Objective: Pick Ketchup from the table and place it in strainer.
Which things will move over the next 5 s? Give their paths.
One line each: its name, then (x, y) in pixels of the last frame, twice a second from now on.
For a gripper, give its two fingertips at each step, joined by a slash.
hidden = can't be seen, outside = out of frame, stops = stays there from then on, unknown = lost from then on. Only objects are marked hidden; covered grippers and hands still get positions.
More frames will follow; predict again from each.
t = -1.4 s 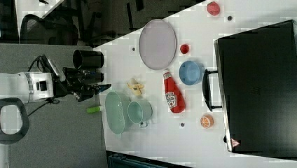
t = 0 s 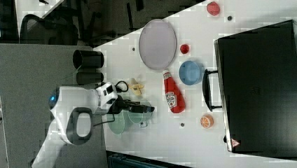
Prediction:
red ketchup bottle: (174, 94) (174, 94) (173, 94) (173, 93) (172, 92) (164, 98) (128, 95) (106, 98) (106, 110) (109, 115) (115, 116)
robot gripper: (154, 109)/(148, 109) (165, 102)/(159, 102) (173, 97)/(168, 97) (175, 96)/(170, 97) (176, 95)/(172, 97) (169, 101)/(164, 101) (133, 100)/(128, 100) (111, 103)/(106, 103) (110, 115)/(106, 114) (107, 119)/(102, 117) (102, 116)/(94, 111)

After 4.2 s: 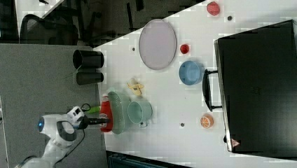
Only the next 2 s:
red ketchup bottle: (106, 115) (112, 116) (118, 116) stops
robot gripper: (110, 121)/(106, 120) (105, 118)/(98, 114) (100, 114)/(90, 109) (94, 111)/(83, 100) (91, 109)/(79, 96)

